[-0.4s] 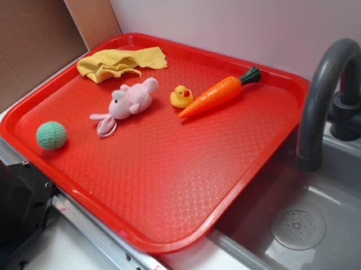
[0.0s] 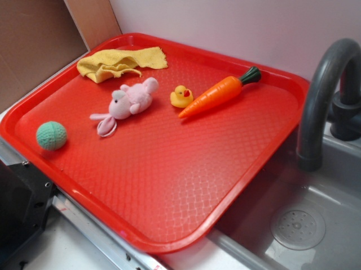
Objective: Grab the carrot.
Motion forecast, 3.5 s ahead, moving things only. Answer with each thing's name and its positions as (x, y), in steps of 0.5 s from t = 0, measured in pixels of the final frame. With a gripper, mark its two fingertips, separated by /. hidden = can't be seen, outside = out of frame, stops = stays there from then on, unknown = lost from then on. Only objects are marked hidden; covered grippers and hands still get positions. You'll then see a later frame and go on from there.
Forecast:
orange toy carrot: (219, 93) (219, 93) (219, 93) (219, 93) (219, 93) (219, 93) (219, 93) (200, 86)
robot's right gripper: outside (35, 5)/(63, 12) (131, 19)/(159, 33) (186, 40)/(214, 60) (211, 63)/(237, 83) (218, 83)/(242, 104) (231, 84)/(248, 99) (206, 58)/(225, 72)

